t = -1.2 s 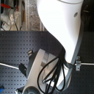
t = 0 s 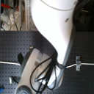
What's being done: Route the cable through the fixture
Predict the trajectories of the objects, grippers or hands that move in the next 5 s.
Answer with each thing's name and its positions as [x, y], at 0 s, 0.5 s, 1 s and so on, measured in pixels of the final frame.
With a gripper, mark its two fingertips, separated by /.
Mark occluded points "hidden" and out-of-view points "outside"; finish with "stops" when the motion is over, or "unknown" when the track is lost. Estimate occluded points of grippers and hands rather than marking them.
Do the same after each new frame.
white cable: [47, 67] [47, 65] [47, 67] [47, 66] [47, 65] [47, 64] [47, 64] [47, 64] stops
robot gripper: [37, 66]/[38, 68] [32, 62]/[33, 63] [35, 66]/[36, 68] [36, 64]/[36, 66] [36, 62]/[36, 64] [34, 61]/[34, 62] [34, 60]/[34, 61] [34, 58]/[33, 60] [34, 57]/[33, 59] [34, 56]/[33, 58] [34, 55]/[33, 57]

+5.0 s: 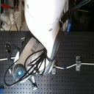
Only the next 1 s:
robot gripper: [34, 55]/[33, 57] [31, 54]/[30, 56] [28, 54]/[27, 55]

